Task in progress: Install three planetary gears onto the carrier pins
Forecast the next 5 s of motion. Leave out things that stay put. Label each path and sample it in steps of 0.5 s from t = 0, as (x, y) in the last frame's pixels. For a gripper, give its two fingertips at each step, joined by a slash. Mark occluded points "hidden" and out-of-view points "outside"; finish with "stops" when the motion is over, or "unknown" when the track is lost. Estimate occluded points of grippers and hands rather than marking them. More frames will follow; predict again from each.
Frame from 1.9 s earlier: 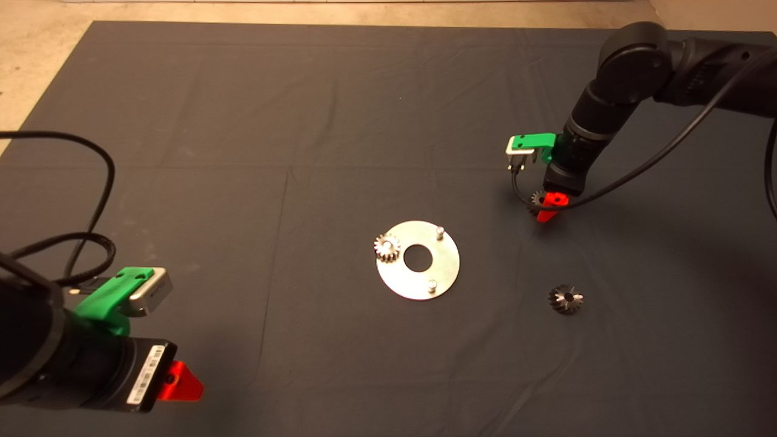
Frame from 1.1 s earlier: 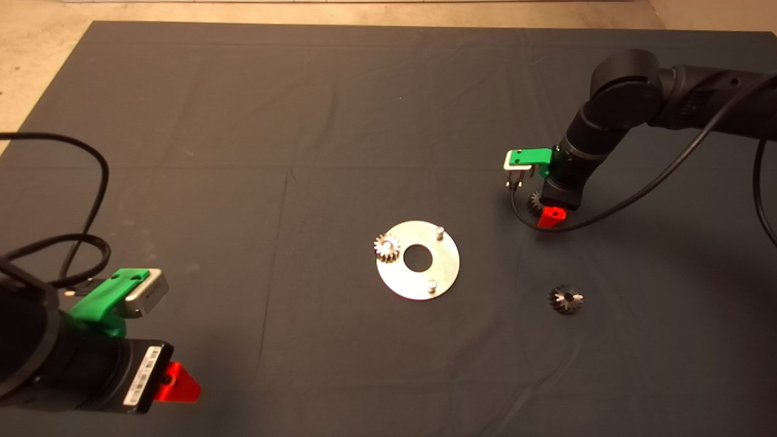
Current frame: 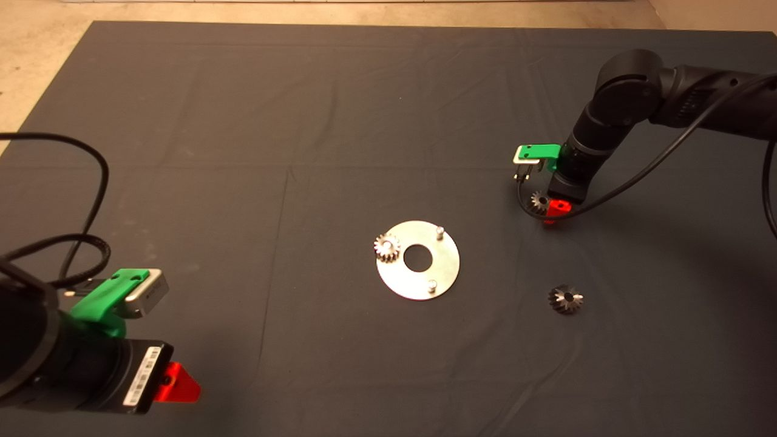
robot's right gripper: (550, 220)/(561, 184) (551, 217)/(561, 186) (550, 221)/(559, 193) (549, 219)/(557, 195) (550, 217)/(556, 197) (548, 220)/(553, 200) stops

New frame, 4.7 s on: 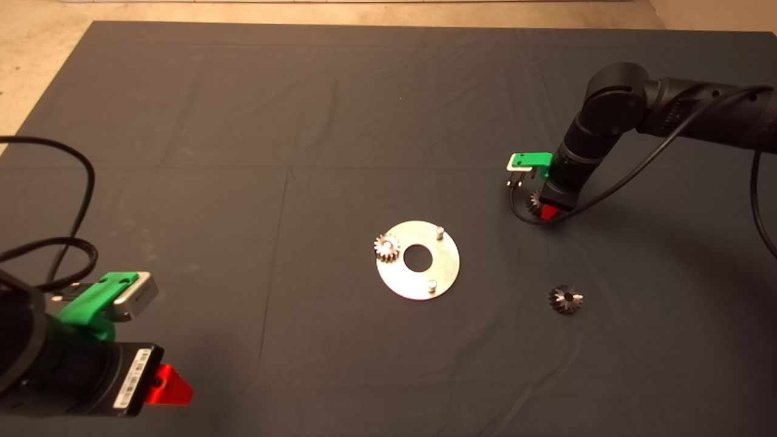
silver toothed gear: (539, 202) (539, 200) (539, 198) (526, 191) (505, 181) (478, 190) (453, 198) (443, 196) (434, 195) (430, 204) (433, 215)
robot's right gripper: (546, 216)/(550, 202) (546, 215)/(550, 203) (546, 216)/(550, 204) (545, 204)/(550, 193) (516, 196)/(521, 184) (485, 204)/(491, 192) (460, 210)/(465, 195) (449, 208)/(455, 194) (441, 207)/(447, 192) (436, 217)/(441, 203) (439, 227)/(444, 212)

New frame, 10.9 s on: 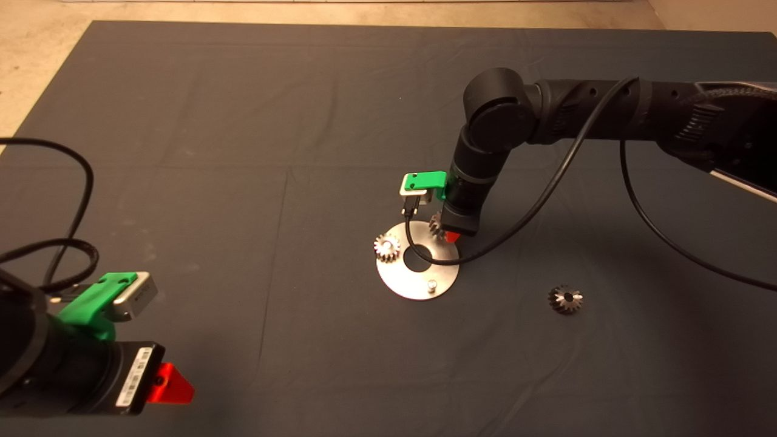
robot's right gripper: (449, 237)/(452, 222) (448, 237)/(451, 223) (448, 240)/(450, 226) (447, 241)/(449, 226) (447, 241)/(449, 226) (446, 242)/(449, 225) (445, 244)/(449, 223) (459, 247)/(464, 221) (506, 263)/(509, 231) (535, 301)/(537, 259) (562, 314)/(565, 264)

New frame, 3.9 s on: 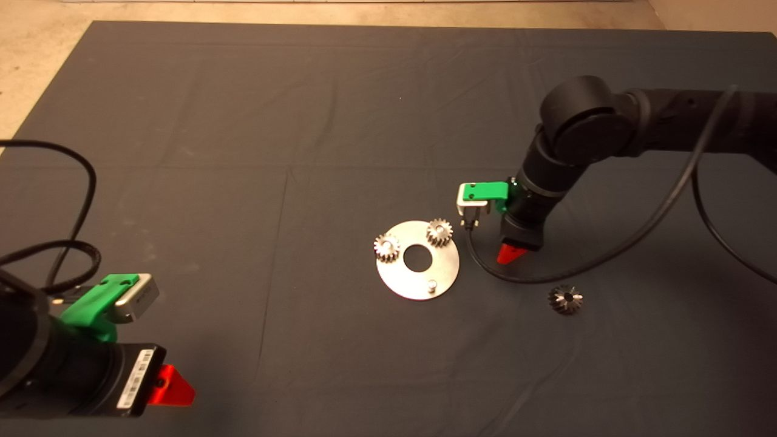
robot's left gripper: (104, 406)/(181, 400) (104, 406)/(181, 400) (103, 405)/(180, 402) (103, 408)/(179, 405) (102, 414)/(179, 411) (102, 418)/(179, 415) (102, 426)/(179, 423) (102, 429)/(179, 426) outside/(178, 436) outside outside
robot's right gripper: (500, 259)/(504, 228) (532, 298)/(534, 257) (559, 314)/(561, 264) (590, 318)/(594, 261) (621, 322)/(629, 265) (606, 333)/(625, 278) (601, 334)/(623, 281) (585, 328)/(616, 283) (572, 314)/(606, 274) (559, 315)/(590, 277) (560, 311)/(587, 278)

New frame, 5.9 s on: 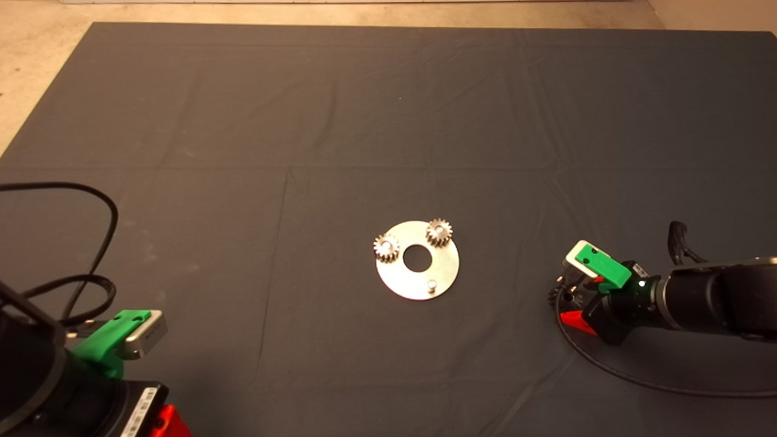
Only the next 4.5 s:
silver toothed gear: (566, 299) (566, 299) (566, 299) (566, 299) (565, 296) (565, 300) (565, 303) (563, 306) (543, 295) (523, 283)
robot's right gripper: (563, 313)/(585, 288) (563, 313)/(583, 290) (562, 310)/(583, 287) (558, 305)/(576, 285) (556, 303)/(572, 287) (556, 303)/(571, 288) (557, 303)/(570, 289) (554, 313)/(566, 299) (539, 313)/(550, 297) (508, 301)/(520, 285)

